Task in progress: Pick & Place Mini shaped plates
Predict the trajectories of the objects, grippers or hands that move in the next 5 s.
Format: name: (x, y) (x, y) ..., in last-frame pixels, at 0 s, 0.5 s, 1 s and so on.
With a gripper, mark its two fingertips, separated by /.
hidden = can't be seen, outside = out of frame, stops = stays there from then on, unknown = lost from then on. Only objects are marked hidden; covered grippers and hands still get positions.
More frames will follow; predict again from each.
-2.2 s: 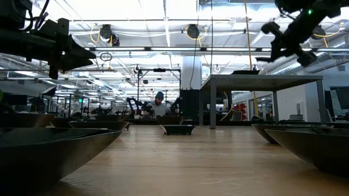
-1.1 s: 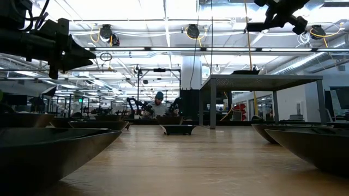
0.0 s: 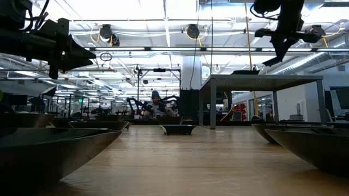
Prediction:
small flat black plate: (272, 62) (273, 72) hidden hidden hidden hidden hidden hidden hidden hidden hidden
robot's left gripper: (95, 63)/(97, 57) (95, 63)/(97, 57) (95, 63)/(97, 57) (95, 63)/(97, 57) (95, 63)/(97, 57) (95, 63)/(97, 57) (95, 63)/(97, 57) (95, 63)/(97, 57) (92, 37)/(93, 30) (88, 25)/(88, 16) (110, 16)/(113, 10)
robot's right gripper: (279, 60)/(279, 60) (279, 73)/(279, 73) (278, 72)/(278, 72) (276, 71)/(278, 72) (272, 62)/(277, 64) (261, 25)/(265, 27) outside/(249, 0) outside outside outside outside

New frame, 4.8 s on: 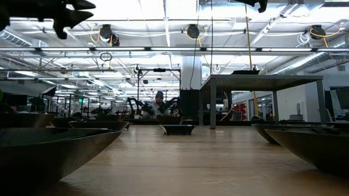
black square mini bowl: (110, 120) (110, 120) (110, 120) (110, 120) (111, 120) (117, 113) (144, 82) (179, 79) (217, 88) (231, 109) (228, 124)
robot's left gripper: (96, 13)/(98, 6) (124, 31)/(129, 27) (126, 87)/(132, 83) (123, 106)/(129, 105) (119, 121)/(125, 121) (122, 120)/(123, 120) (148, 79)/(148, 79) (176, 76)/(176, 76) (210, 94)/(210, 94) (222, 114)/(222, 114) (223, 109)/(222, 112)
robot's right gripper: outside outside outside outside outside outside outside outside/(230, 2) (221, 4)/(223, 8) outside/(218, 0) outside

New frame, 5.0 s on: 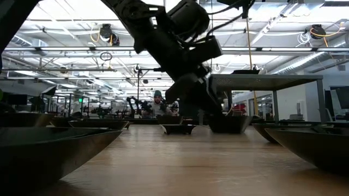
black square mini bowl: (170, 121) (170, 121) (170, 121) (169, 121) (168, 121) (170, 119) (177, 113) (185, 106) (198, 92) (221, 85) (219, 116)
robot's left gripper: (223, 109)/(222, 112) (185, 68)/(187, 70) (174, 110)/(175, 111) (172, 124)/(172, 127) (174, 115)/(172, 119) (174, 116)/(174, 119) (170, 122)/(170, 123) (182, 107)/(182, 107) (187, 90)/(187, 90) (194, 74)/(194, 74) (193, 119)/(192, 119)
robot's right gripper: outside outside outside outside outside/(219, 0) outside/(219, 1) outside/(219, 2) (218, 2)/(219, 6) (218, 8)/(219, 12) outside outside

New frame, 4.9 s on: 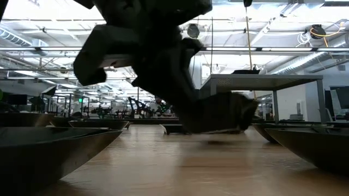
black square mini bowl: (228, 124) hidden hidden hidden hidden hidden hidden hidden (234, 33) (244, 31) (239, 54)
black square mini bowl: (219, 113) (218, 128) stops
robot's left gripper: (197, 116)/(197, 116) (214, 106)/(213, 107) (213, 23)/(215, 13) outside outside outside outside outside outside stops
robot's right gripper: outside outside outside/(229, 3) (223, 53)/(221, 57) (248, 99)/(240, 97) (252, 131)/(242, 124) (241, 131)/(240, 130) (231, 89)/(231, 89) (232, 24)/(232, 24) (237, 29)/(237, 29) (243, 58)/(243, 58)

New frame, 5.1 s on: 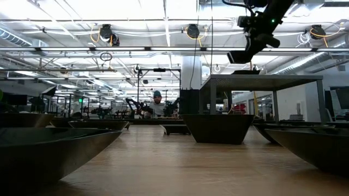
black square mini bowl: (240, 57) (242, 66) (242, 66) (243, 73) stops
black square mini bowl: (218, 128) (218, 128) (218, 128) (218, 128) (218, 128) (218, 128) (224, 128) (230, 127) (235, 115) (237, 86) (239, 57)
black oval dish: (293, 134) (293, 134) (293, 134) (293, 134) (293, 134) (293, 134) (298, 134) (302, 134) stops
robot's right gripper: (243, 60)/(243, 60) (246, 67)/(246, 67) (245, 67)/(245, 67) (246, 66)/(245, 65) (243, 51)/(240, 51) (239, 67)/(236, 70) (226, 97)/(226, 109) (229, 129)/(227, 134) (222, 106)/(222, 106) (221, 46)/(221, 46) (243, 61)/(243, 61)

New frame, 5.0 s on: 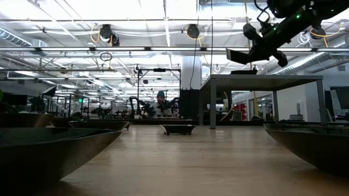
black square mini bowl: (239, 57) (240, 62) (240, 67) (240, 72) (240, 73) (240, 73) (240, 73) hidden hidden hidden (240, 73)
black flared mini plate: (178, 130) (178, 130) (178, 130) (178, 130) (178, 130) (178, 130) (178, 130) (178, 130) (178, 130) (178, 126) (179, 74)
robot's left gripper: outside outside outside outside outside (157, 4)/outside outside outside outside stops
robot's right gripper: (243, 61)/(243, 61) (245, 65)/(245, 65) (247, 68)/(247, 68) (244, 63)/(248, 66) (240, 39)/(244, 43) (228, 14)/(229, 21) (210, 37)/(209, 42) (200, 96)/(194, 96) (182, 121)/(180, 118) (185, 134)/(184, 132) (183, 83)/(183, 83)

